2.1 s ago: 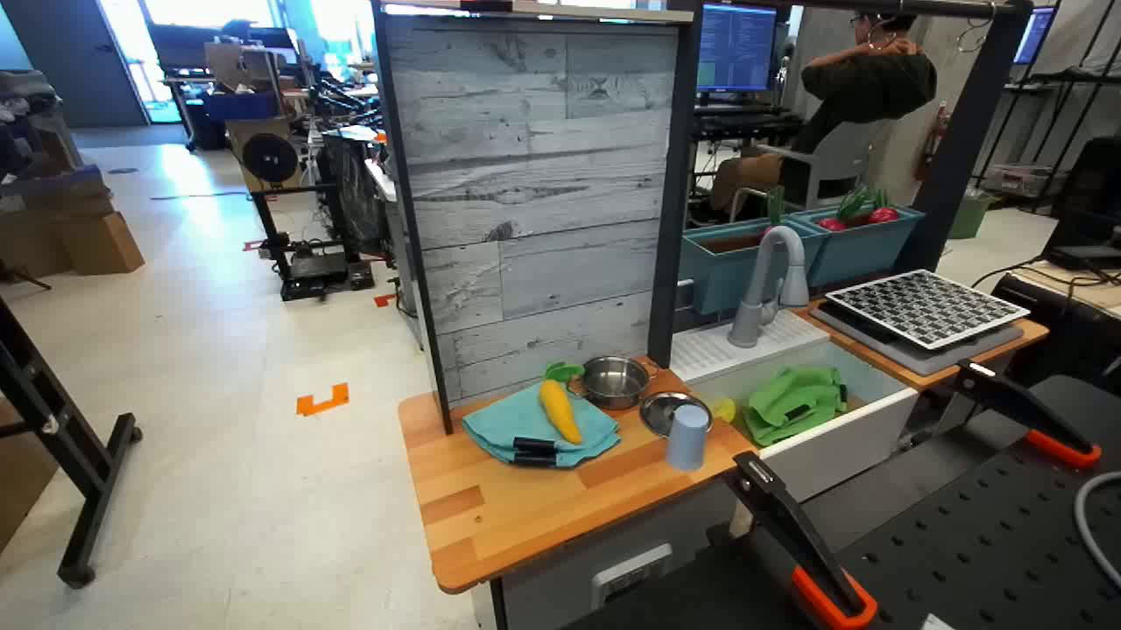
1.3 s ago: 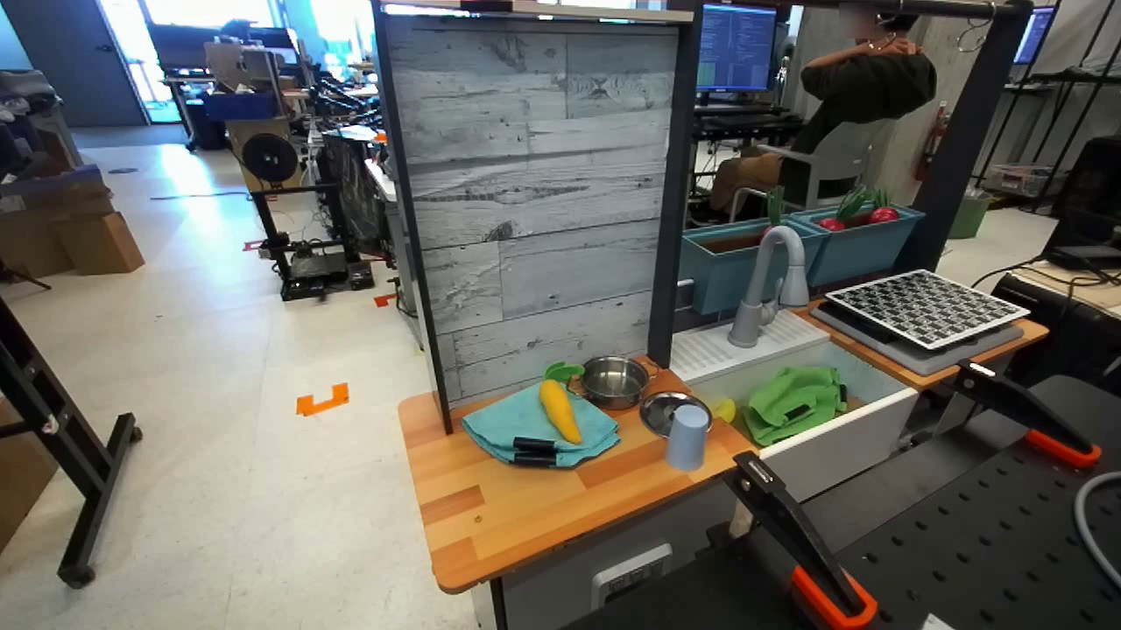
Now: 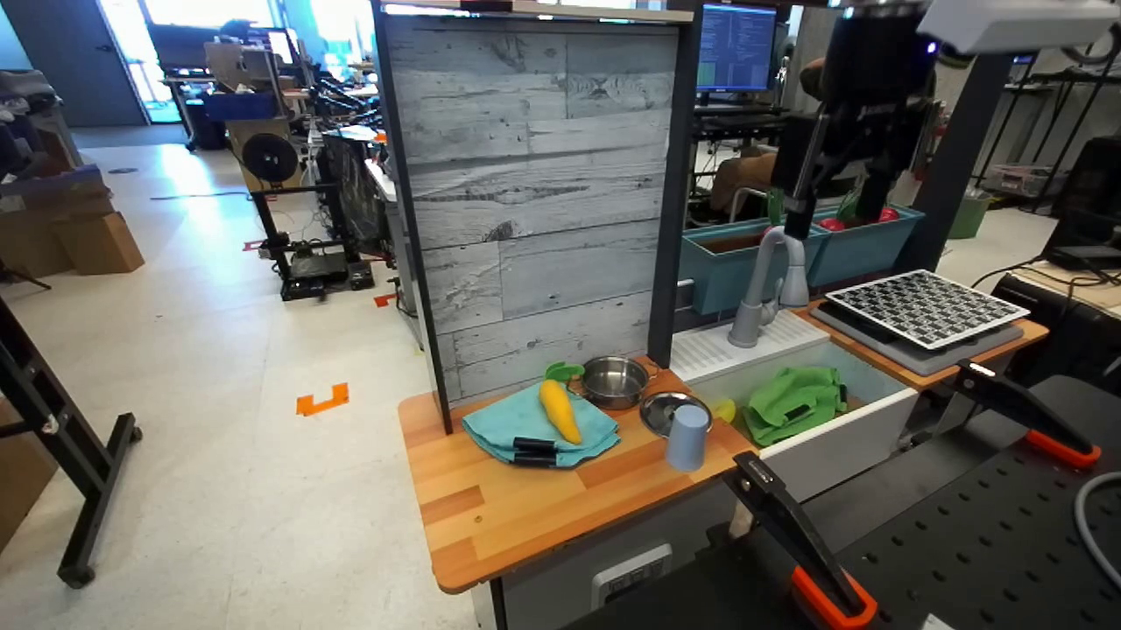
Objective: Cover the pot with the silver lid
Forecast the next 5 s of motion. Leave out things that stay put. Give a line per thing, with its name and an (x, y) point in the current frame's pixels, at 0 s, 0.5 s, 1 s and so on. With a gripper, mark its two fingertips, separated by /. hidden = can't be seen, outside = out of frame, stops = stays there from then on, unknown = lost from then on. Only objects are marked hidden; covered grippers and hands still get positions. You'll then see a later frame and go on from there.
silver lid: (674, 415) (674, 415) (674, 415) (674, 415) (674, 415) (668, 414) (663, 413) (658, 413) stops
gripper: (865, 218)/(800, 236) (815, 287)/(758, 306) (766, 351)/(715, 373) (727, 383)/(679, 405) (703, 390)/(657, 411) (688, 396)/(650, 415) (672, 397)/(660, 403) (670, 397)/(661, 402) (687, 383)/(652, 399) (702, 366)/(655, 384) (686, 368)/(638, 389)

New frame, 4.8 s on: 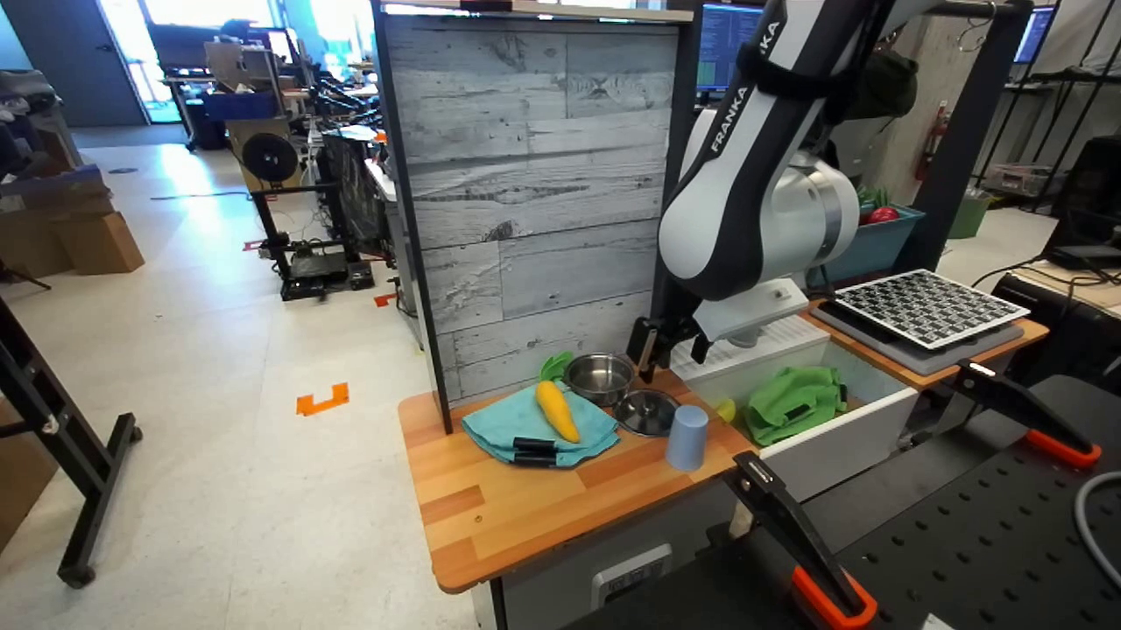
silver lid: (650, 413) (649, 413) (649, 413) (648, 413) (648, 413) (650, 413) (651, 411) (653, 408) (663, 405) (674, 403) (680, 388)
gripper: (695, 361)/(647, 380) (681, 380)/(635, 405) (675, 402)/(641, 427) (666, 403)/(649, 414) (677, 383)/(639, 410) (670, 397)/(640, 418) (658, 402)/(649, 408) (661, 402)/(652, 408) (674, 406)/(666, 413) (691, 411)/(683, 419) (688, 382)/(680, 389)

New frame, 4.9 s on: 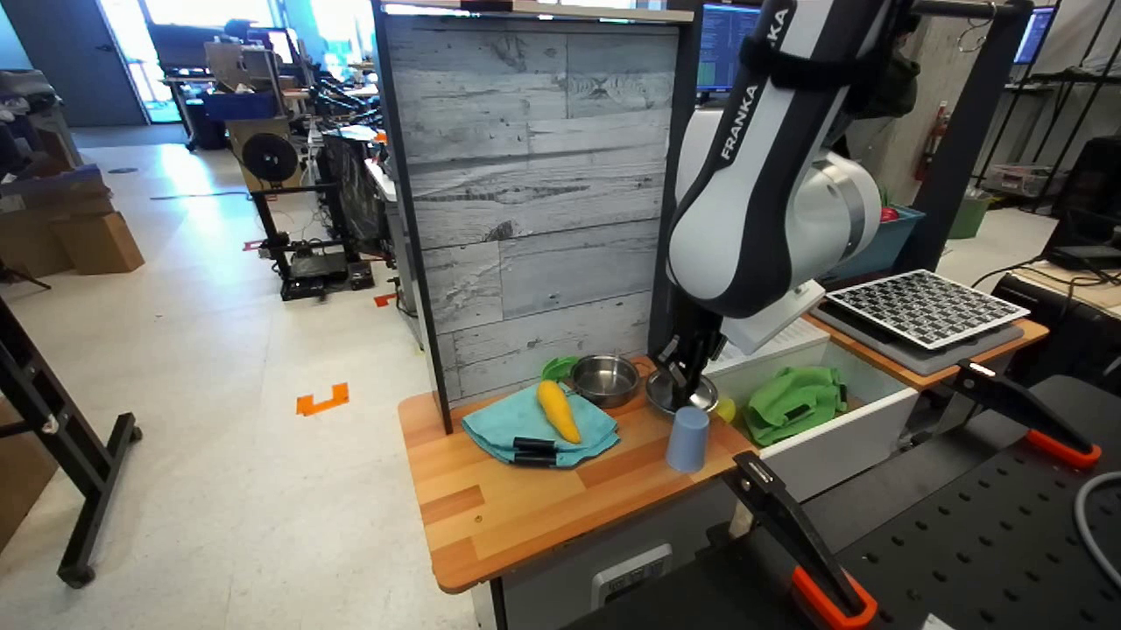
silver lid: (681, 394) (666, 359) (645, 354) (634, 360) (623, 366) (613, 370) (609, 375) stops
gripper: (689, 388)/(681, 395) (675, 352)/(666, 358) (651, 349)/(642, 356) (637, 350)/(628, 356) (630, 358)/(621, 364) (625, 366)/(616, 372) (619, 368)/(610, 374) (624, 368)/(604, 381) (636, 356)/(592, 383) (638, 356)/(594, 383) (642, 335)/(598, 365)

